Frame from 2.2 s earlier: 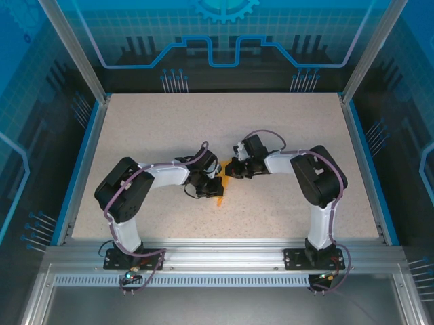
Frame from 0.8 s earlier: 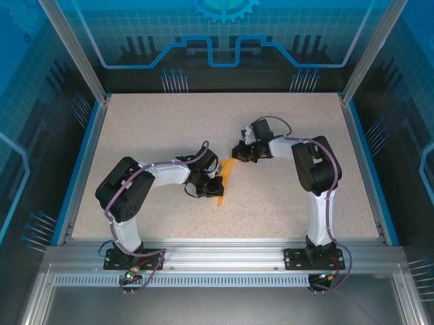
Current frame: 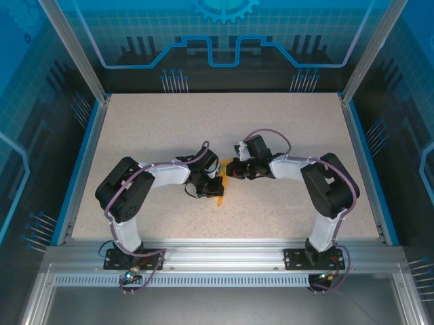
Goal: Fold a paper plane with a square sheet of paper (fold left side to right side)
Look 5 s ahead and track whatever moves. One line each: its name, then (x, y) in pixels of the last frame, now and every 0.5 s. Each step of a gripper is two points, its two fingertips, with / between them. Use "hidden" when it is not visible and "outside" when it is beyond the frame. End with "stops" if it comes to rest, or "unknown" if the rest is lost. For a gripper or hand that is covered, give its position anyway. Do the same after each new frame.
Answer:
robot's left gripper: (221, 197)/(221, 197) (220, 197)/(221, 196) (219, 195)/(222, 195) (223, 200)/(226, 199) (222, 202)/(225, 201) (222, 202)/(226, 202) (222, 203)/(226, 202) (221, 206)/(225, 205) (222, 206)/(225, 205) (222, 208)/(225, 208) (220, 204)/(225, 203)

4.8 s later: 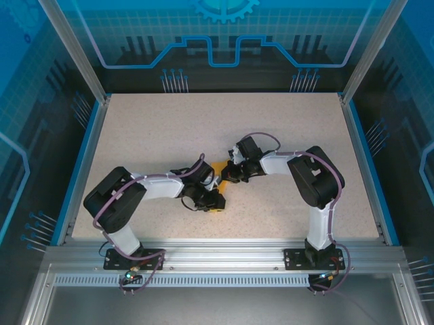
orange paper plane: (221, 175) (221, 175) (221, 175) (223, 178) (225, 181) (227, 185) (228, 186) (228, 186) (228, 172) (229, 144) (231, 143)
robot's left gripper: (220, 210)/(224, 209) (205, 180)/(211, 178) (191, 174)/(201, 171) (188, 173)/(199, 170) (183, 172)/(195, 169) (179, 169)/(192, 166) (178, 169)/(193, 165) (174, 166)/(194, 162) (172, 168)/(193, 164) stops
robot's right gripper: (222, 180)/(222, 180) (222, 176)/(222, 176) (227, 169)/(236, 169) (223, 186)/(231, 184) (220, 180)/(220, 180) (235, 195)/(235, 195) (237, 189)/(245, 189) (225, 195)/(236, 192) (229, 193)/(229, 193) (230, 149)/(230, 149) (232, 152)/(232, 152)

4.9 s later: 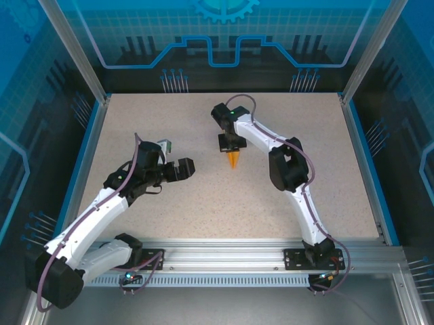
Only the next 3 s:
robot's left gripper: (170, 170)/(192, 166) (170, 170)/(192, 166) (169, 161)/(191, 157) (154, 157)/(176, 150) (131, 158)/(155, 152) (142, 155)/(165, 155) (145, 153)/(167, 154)
robot's right gripper: (232, 151)/(232, 151) (230, 152)/(233, 152) (228, 151)/(237, 150) (254, 149)/(274, 146) (293, 170)/(318, 173) (287, 159)/(310, 158) (280, 154)/(302, 151)

